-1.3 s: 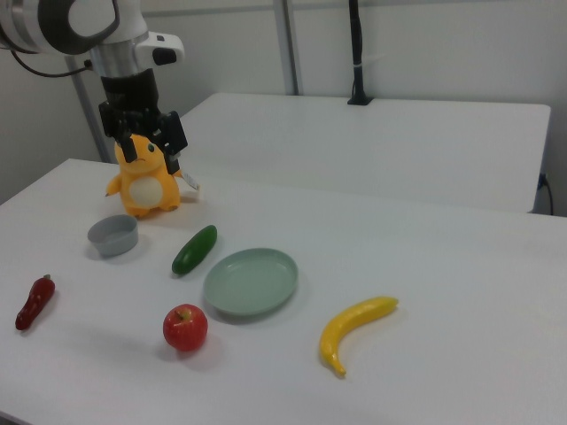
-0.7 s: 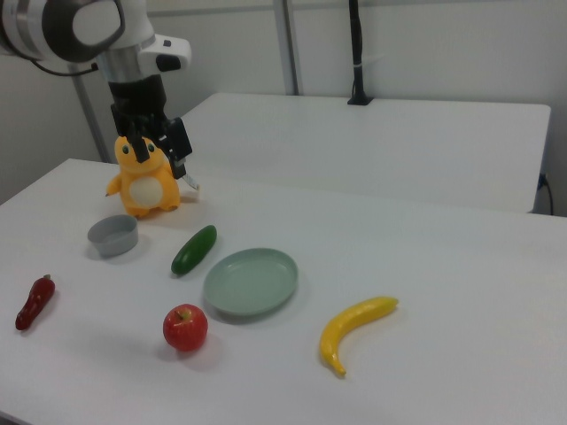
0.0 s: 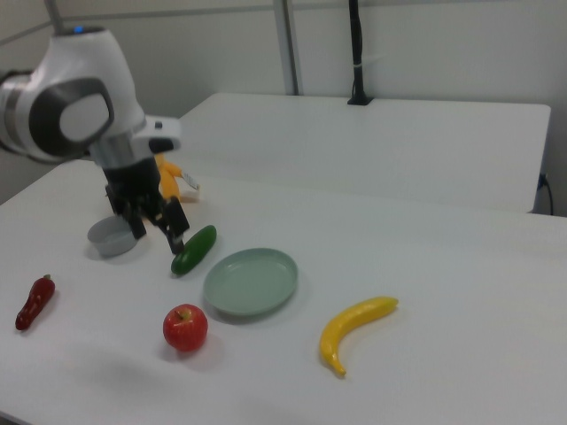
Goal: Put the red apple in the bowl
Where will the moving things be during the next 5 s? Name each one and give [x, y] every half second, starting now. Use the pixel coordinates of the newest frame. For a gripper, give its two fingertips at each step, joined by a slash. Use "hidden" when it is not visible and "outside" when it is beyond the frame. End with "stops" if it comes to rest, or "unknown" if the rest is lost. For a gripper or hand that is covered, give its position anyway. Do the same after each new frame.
red apple: [185, 328] [185, 328] [185, 328] [185, 328] [185, 328] [184, 327] [182, 327] [181, 322] [162, 264] [145, 231] [130, 221]
gripper: [179, 251]/[144, 238] [181, 296]/[145, 284] [192, 317]/[156, 307] [196, 327]/[160, 318] [201, 323]/[165, 314] [197, 324]/[161, 316] [197, 325]/[169, 319] [197, 323]/[169, 318] [186, 260]/[158, 259] [160, 215]/[133, 215] [132, 209]/[107, 206]

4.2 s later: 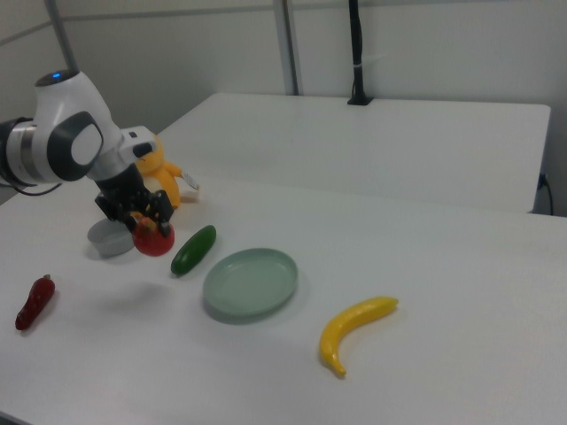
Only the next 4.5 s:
red apple: [153, 236] [138, 226] [122, 216] [109, 209] [110, 217] [111, 224] [112, 229] stops
gripper: [168, 234]/[140, 233] [149, 208]/[124, 207] [121, 215]/[97, 212] [120, 207]/[96, 203] [118, 208]/[87, 202] [117, 202]/[87, 196] [125, 189]/[91, 187] [163, 187]/[129, 182] [174, 192]/[141, 185] [170, 193]/[137, 182]

